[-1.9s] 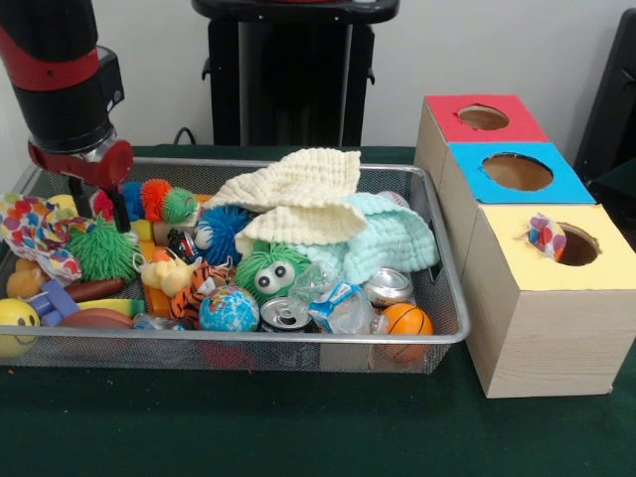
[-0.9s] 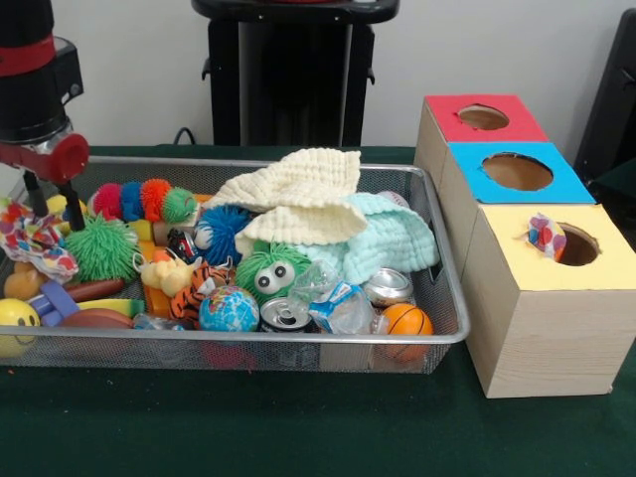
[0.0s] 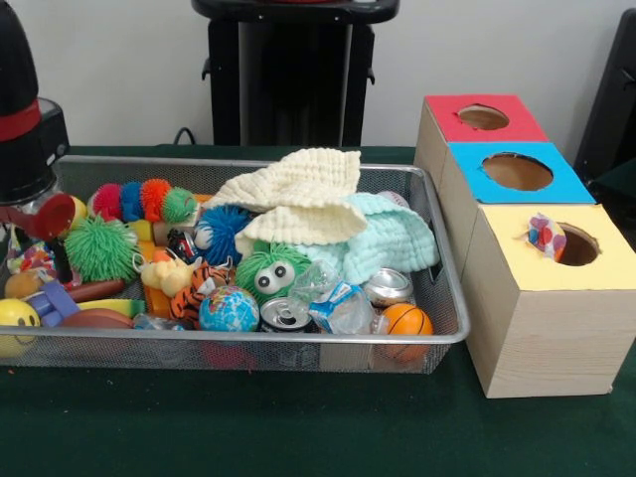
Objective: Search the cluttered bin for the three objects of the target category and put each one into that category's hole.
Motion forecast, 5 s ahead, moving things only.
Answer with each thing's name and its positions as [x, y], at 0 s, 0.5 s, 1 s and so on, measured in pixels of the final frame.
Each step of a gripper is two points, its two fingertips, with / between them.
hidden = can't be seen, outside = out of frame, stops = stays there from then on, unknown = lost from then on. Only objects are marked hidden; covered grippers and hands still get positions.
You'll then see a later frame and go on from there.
crumpled colorful wrapping paper: [36, 258] [22, 263] [27, 249] [66, 205] [111, 177] [137, 175] [153, 177] [227, 171] [255, 169] [291, 136] [342, 98]
small brown plush animal: [25, 281] [14, 287] [24, 281] [73, 236] [122, 205] [146, 201] [162, 204] [227, 197] [251, 192] [280, 160] [322, 119]
gripper: [55, 284]/[29, 272] [27, 284]/[25, 284] [31, 273]/[29, 272] [72, 216]/[70, 216] [128, 184]/[126, 184] [149, 186]/[147, 185] [175, 188]/[174, 187] [238, 183]/[236, 182] [260, 179]/[258, 178] [295, 141]/[294, 140] [335, 103]/[334, 102]

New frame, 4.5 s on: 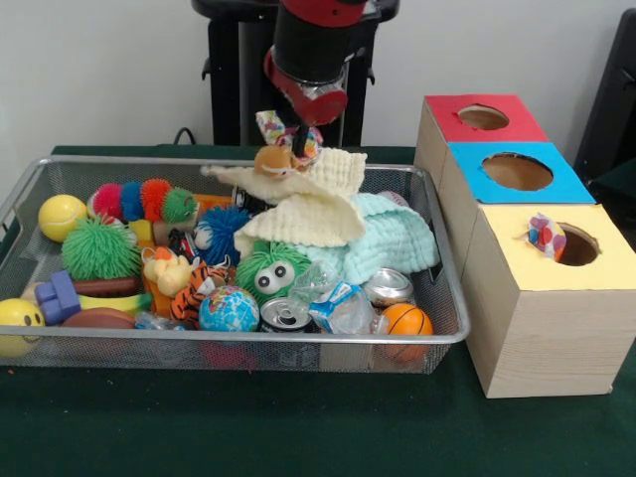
crumpled colorful wrapping paper: [291, 136] [342, 98] [341, 100] [358, 130] [410, 167] [430, 185] [441, 178] [454, 146] [455, 83] [454, 40] [461, 71]
small brown plush animal: [280, 160] [322, 119] [316, 120] [330, 149] [380, 182] [398, 198] [415, 189] [425, 151] [420, 83] [419, 40] [430, 72]
gripper: [286, 150]/[285, 149] [335, 106]/[334, 104] [323, 108]/[323, 107] [353, 144]/[352, 143] [409, 177]/[409, 176] [414, 192]/[414, 191] [435, 186]/[435, 184] [445, 153]/[445, 151] [440, 73]/[440, 71] [436, 21]/[436, 20] [445, 66]/[445, 65]

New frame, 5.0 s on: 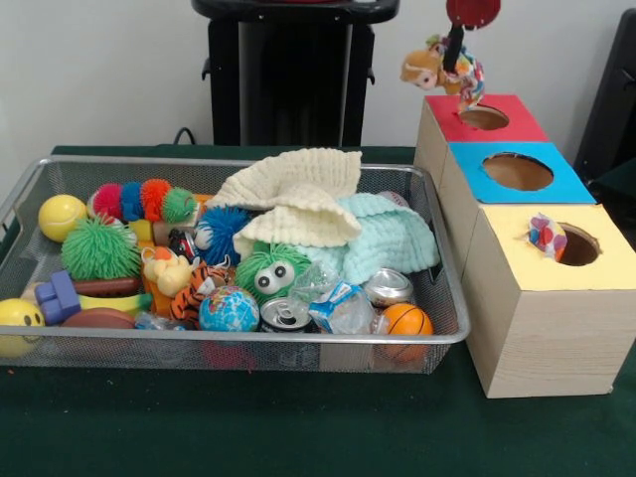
crumpled colorful wrapping paper: [461, 71] [470, 105] [487, 106] [488, 94] [472, 42] [459, 25] [459, 34] [471, 49] [488, 59] [493, 68] [494, 77]
small brown plush animal: [430, 72] [444, 107] [467, 105] [466, 90] [447, 43] [431, 27] [432, 35] [449, 50] [466, 60] [471, 73] [472, 86]
gripper: [445, 66]/[445, 65] [457, 107]/[456, 106] [477, 106]/[477, 106] [483, 100]/[483, 99] [460, 35]/[459, 34] [439, 16]/[439, 15] [440, 29]/[440, 28] [462, 47]/[461, 46] [479, 54]/[478, 53] [482, 68]/[482, 67] [482, 83]/[482, 82]

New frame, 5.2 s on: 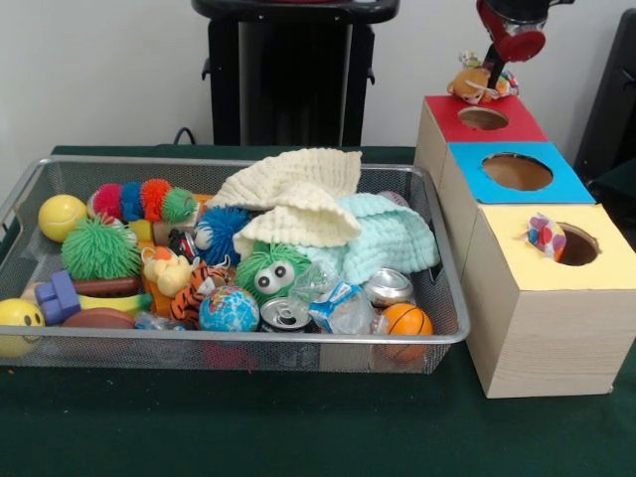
crumpled colorful wrapping paper: [495, 78] [496, 78] [502, 80] [502, 81] [502, 82] [502, 84] [501, 92] [504, 99] [505, 95] [508, 98] [512, 97]
small brown plush animal: [473, 85] [475, 85] [479, 90] [479, 93] [478, 97] [477, 100] [476, 109] [478, 114] stops
gripper: [483, 83]/[482, 82] [484, 83]/[484, 82] [492, 88]/[492, 87] [491, 90]/[490, 89] [490, 91]/[490, 90] [490, 93]/[490, 92] [492, 100]/[492, 99] [495, 112]/[494, 111] [503, 125]/[493, 101] [504, 132]/[493, 108] [505, 131]/[494, 107]

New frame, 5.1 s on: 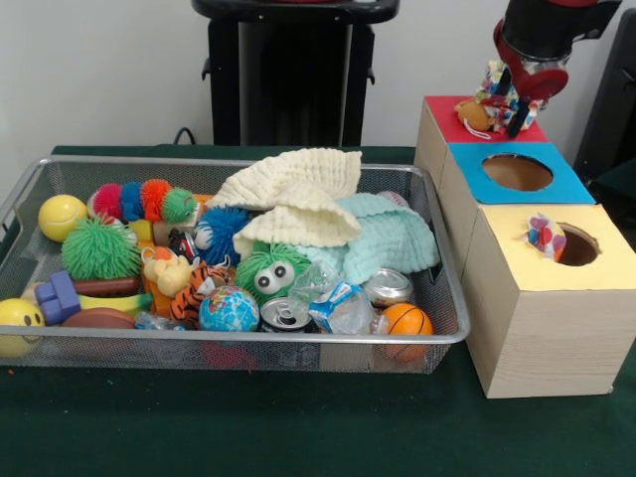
crumpled colorful wrapping paper: [513, 97] [519, 96] [519, 95] [519, 95] [519, 95] [519, 95] [519, 95] [520, 97] [524, 102] [532, 108] [530, 107]
gripper: [505, 131]/[494, 108] [519, 101]/[507, 79] [483, 53]/[475, 39] [454, 50]/[454, 50] [459, 65]/[459, 64] [470, 82]/[456, 63] [473, 83]/[459, 64] [503, 87]/[486, 69] [518, 95]/[501, 76] [510, 115]/[493, 96] [494, 119]/[494, 119]

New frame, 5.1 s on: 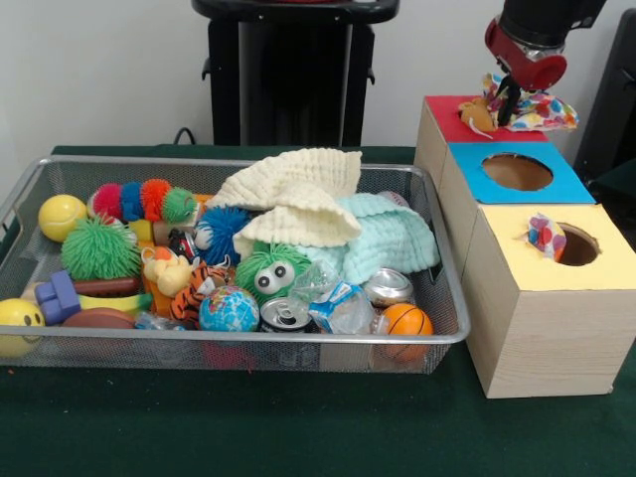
crumpled colorful wrapping paper: [529, 106] [533, 94] [551, 23] [549, 3] [516, 53] [510, 113] [533, 158] [544, 173] [545, 183] [546, 191] [547, 192]
gripper: [494, 119]/[494, 119] [495, 111]/[495, 111] [513, 45]/[513, 45] outside [481, 38]/[481, 38] [465, 120]/[465, 120] [492, 163]/[492, 163] [506, 185]/[506, 185] [503, 192]/[503, 192] [502, 205]/[502, 205] [503, 207]/[503, 207]

